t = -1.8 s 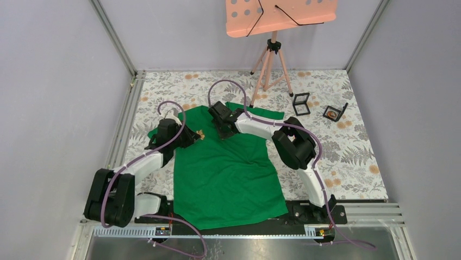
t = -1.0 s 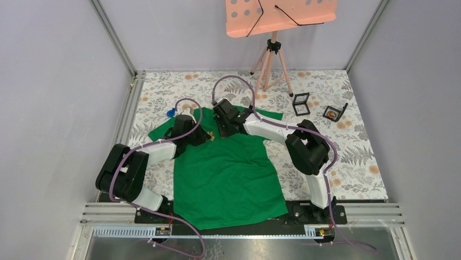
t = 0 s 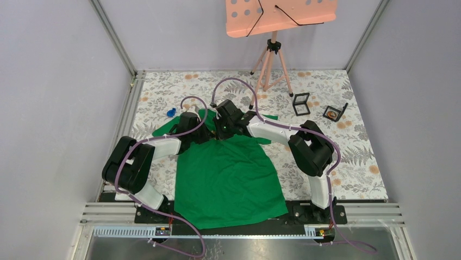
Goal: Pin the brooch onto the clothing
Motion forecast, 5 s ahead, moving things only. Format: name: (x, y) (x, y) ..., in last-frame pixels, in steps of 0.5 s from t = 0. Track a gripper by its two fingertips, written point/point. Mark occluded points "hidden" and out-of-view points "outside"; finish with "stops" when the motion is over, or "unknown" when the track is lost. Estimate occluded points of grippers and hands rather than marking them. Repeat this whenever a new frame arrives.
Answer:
gold leaf brooch: (212, 134) (213, 133) (213, 132) (213, 132) (213, 133) (216, 134) (218, 136) (218, 137) (219, 138) stops
robot's left gripper: (213, 136)/(213, 135) (214, 135)/(214, 135) (214, 134)/(214, 134) (215, 135)/(215, 135) (215, 135)/(215, 135) (215, 136)/(216, 136) (217, 136)/(217, 136) (214, 137)/(215, 137) (217, 139)/(217, 139) (219, 140)/(219, 139) (222, 138)/(222, 138)
robot's right gripper: (217, 138)/(217, 138) (217, 141)/(217, 141) (219, 143)/(219, 143) (221, 142)/(221, 142) (222, 141)/(222, 141) (226, 141)/(226, 141) (226, 142)/(226, 142) (229, 137)/(235, 135) (226, 137)/(233, 135) (225, 141)/(230, 139) (225, 140)/(230, 138)

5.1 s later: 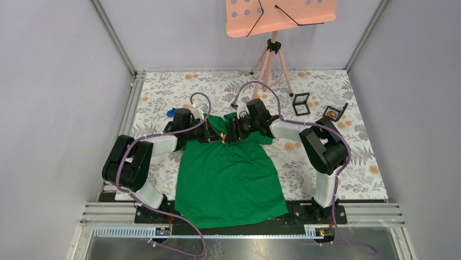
gold leaf brooch: (223, 138) (224, 141) (225, 141) (226, 141) (226, 141) (227, 141) (228, 142) stops

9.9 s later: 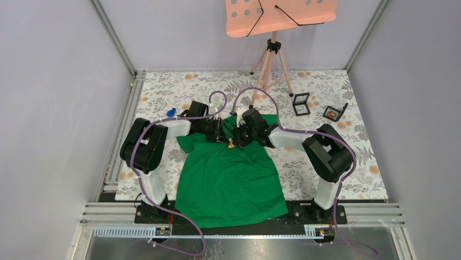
robot's left gripper: (229, 143)/(230, 143) (226, 142)/(229, 141) (208, 122)/(224, 123) (187, 119)/(206, 124) (173, 119)/(193, 120) (174, 121)/(193, 122) stops
robot's right gripper: (234, 142)/(234, 142) (237, 140)/(241, 137) (257, 143)/(270, 137) (289, 127)/(307, 128) (313, 112)/(327, 115) (324, 109)/(336, 109) (325, 110)/(335, 109) (327, 114)/(334, 113) (328, 113)/(334, 112) (330, 115)/(332, 114) (333, 116)/(333, 116)

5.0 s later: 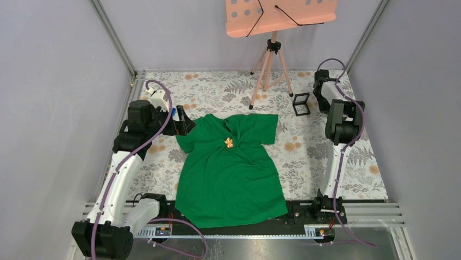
robot's right gripper: (333, 115)/(333, 115) (332, 114)/(335, 114) (336, 112)/(344, 112) (333, 116)/(343, 116) (335, 118)/(340, 118) (335, 119)/(335, 119) (334, 120)/(340, 120) (336, 120)/(347, 122) (336, 120)/(346, 122) (336, 121)/(341, 122) (338, 121)/(339, 121)

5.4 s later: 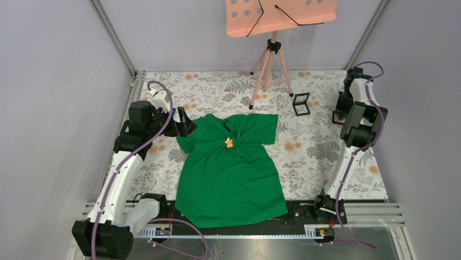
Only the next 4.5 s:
round brooch: (341, 118) (339, 116) hidden hidden hidden hidden hidden hidden hidden (256, 146)
robot's left gripper: (179, 124)/(197, 125) (179, 124)/(197, 125) (180, 124)/(197, 125) (180, 124)/(198, 125) (181, 124)/(198, 126) (182, 125)/(199, 126) (182, 124)/(199, 126) (182, 124)/(199, 126) (185, 126)/(201, 127) (218, 141)/(230, 148)
robot's right gripper: (341, 119)/(341, 119) (335, 117)/(342, 118) (337, 118)/(345, 118) (337, 116)/(343, 115) (339, 114)/(343, 112) (341, 113)/(344, 111) (343, 112)/(344, 112) (345, 108)/(346, 108) (330, 107)/(330, 107) (276, 130)/(276, 130)

